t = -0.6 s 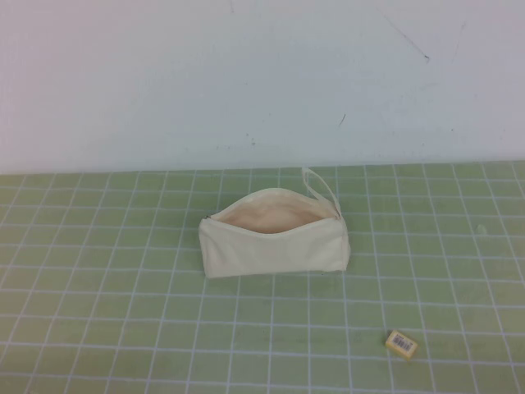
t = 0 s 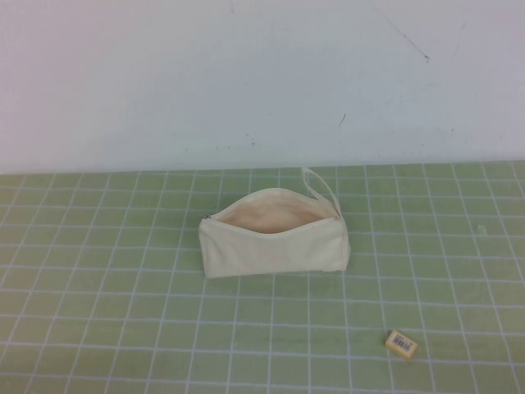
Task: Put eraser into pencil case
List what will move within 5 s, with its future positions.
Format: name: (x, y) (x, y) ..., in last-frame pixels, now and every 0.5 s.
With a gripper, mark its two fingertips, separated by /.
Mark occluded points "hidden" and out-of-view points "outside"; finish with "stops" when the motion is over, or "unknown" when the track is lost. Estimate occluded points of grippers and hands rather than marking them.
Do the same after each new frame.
robot's right gripper: outside outside outside outside (511, 299)/(511, 299) (411, 324)/(427, 305) (381, 360)/(399, 336) (382, 352)/(395, 334) (356, 254)/(367, 244) (288, 181)/(301, 175) (278, 185)/(303, 175)

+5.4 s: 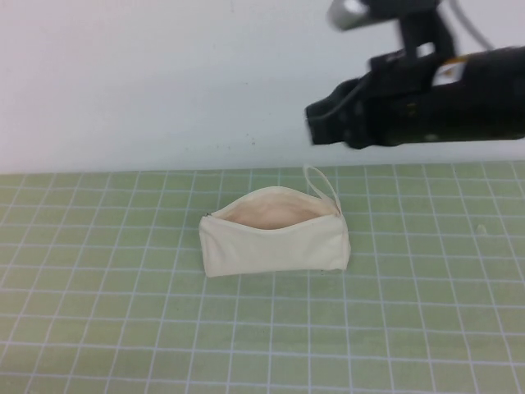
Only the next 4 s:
robot's right gripper: (315, 116)/(317, 115) (472, 206)/(472, 206) outside outside outside outside stops

